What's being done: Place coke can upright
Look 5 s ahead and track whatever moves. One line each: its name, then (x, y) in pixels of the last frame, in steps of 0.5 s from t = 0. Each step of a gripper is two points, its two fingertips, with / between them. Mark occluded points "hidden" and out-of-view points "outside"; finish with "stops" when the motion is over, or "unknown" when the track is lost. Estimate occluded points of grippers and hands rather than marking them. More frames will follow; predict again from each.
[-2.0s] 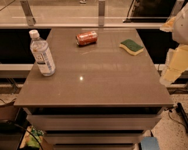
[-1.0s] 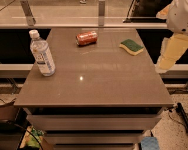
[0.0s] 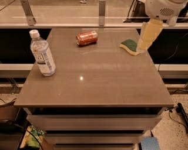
robot gripper: (140, 51)/(140, 1) (132, 45)/(132, 0) (125, 41)/(122, 0) (120, 38)/(117, 1) (115, 36)/(111, 1) (110, 36)/(107, 3) (107, 37)/(102, 5) (103, 39)/(99, 9) (100, 41)/(96, 12) (98, 43)/(93, 15) (97, 44)/(92, 17)

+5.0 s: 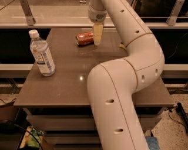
robot gripper: (97, 44)/(92, 17) (94, 46)/(89, 21) (92, 47)/(85, 24) (92, 49)/(85, 26) (93, 50)/(86, 28) (92, 49)/(86, 30) (89, 45)/(85, 34) (88, 44)/(85, 35) (88, 44)/(85, 36) (88, 43)/(85, 35) (88, 42)/(85, 33)

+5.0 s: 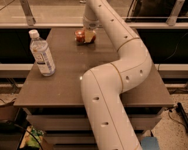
red coke can: (85, 36) (87, 33) (87, 31) (87, 28) (87, 25) (88, 27) (89, 28) (89, 28) (89, 26) stops
robot gripper: (88, 42)/(85, 33) (89, 39)/(87, 30) (88, 37)/(88, 28) (88, 35)/(88, 25) (87, 33)/(88, 23) (88, 35)/(90, 22) (88, 36)/(91, 22) (88, 36)/(91, 21) (87, 34)/(91, 19) stops

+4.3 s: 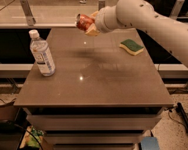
red coke can: (88, 25) (89, 25) (89, 25) (90, 26) (89, 27) (87, 28) (83, 28) (83, 31) (84, 33) (85, 35) (84, 35)
robot gripper: (86, 33)/(91, 18) (86, 33)/(92, 18) (86, 33)/(92, 19) (85, 33)/(93, 20) (84, 34)/(92, 21) (82, 35)/(90, 23) (78, 35)/(88, 23) (77, 37)/(88, 26) (78, 39)/(88, 28) (79, 40)/(89, 29) (78, 41)/(89, 30)

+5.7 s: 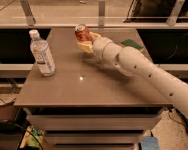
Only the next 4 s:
red coke can: (84, 38) (85, 41) (86, 41) (87, 42) (88, 44) (89, 46) (88, 46) (89, 45) (90, 45)
robot gripper: (78, 43)/(89, 33) (79, 44)/(91, 36) (80, 44)/(92, 36) (81, 45)/(93, 38) (82, 47)/(94, 40) (83, 48)/(95, 42) (82, 48)/(95, 42) (80, 49)/(97, 41) (75, 55)/(103, 40)

